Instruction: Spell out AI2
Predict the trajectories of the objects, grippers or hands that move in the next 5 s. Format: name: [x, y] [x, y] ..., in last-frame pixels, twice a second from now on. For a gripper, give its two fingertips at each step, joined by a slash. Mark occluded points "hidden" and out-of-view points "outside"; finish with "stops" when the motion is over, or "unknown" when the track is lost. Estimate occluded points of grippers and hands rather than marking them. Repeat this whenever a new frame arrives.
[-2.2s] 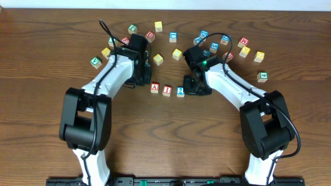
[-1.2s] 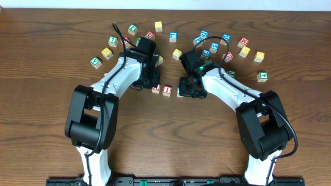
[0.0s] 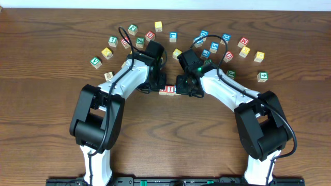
robot's left gripper: [158, 88]/[159, 88] [160, 86]/[161, 86] [161, 86]/[162, 86] [162, 88]/[162, 88] [156, 85]/[157, 85] [134, 68]/[140, 68] [86, 59]/[115, 54] stops
robot's right gripper: [182, 90]/[182, 90] [183, 87]/[184, 87] [185, 88]/[185, 88] [187, 90]/[187, 90] [189, 85]/[189, 85] [189, 78]/[189, 78] [222, 54]/[239, 55] [228, 57]/[259, 60] [238, 58]/[272, 59] [247, 71]/[281, 68] [239, 102]/[269, 98]

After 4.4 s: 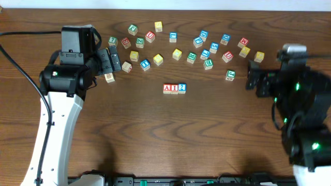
robot's left gripper: [86, 60]/[115, 55] [86, 60]/[115, 55] [86, 60]/[115, 55] [86, 60]/[115, 55] [86, 60]/[115, 55] [84, 58]/[113, 53] [59, 69]/[93, 67] [71, 102]/[102, 100] [76, 106]/[105, 106] stops
robot's right gripper: [249, 62]/[283, 60] [241, 99]/[272, 95] [235, 106]/[264, 102] [233, 108]/[262, 103] stops

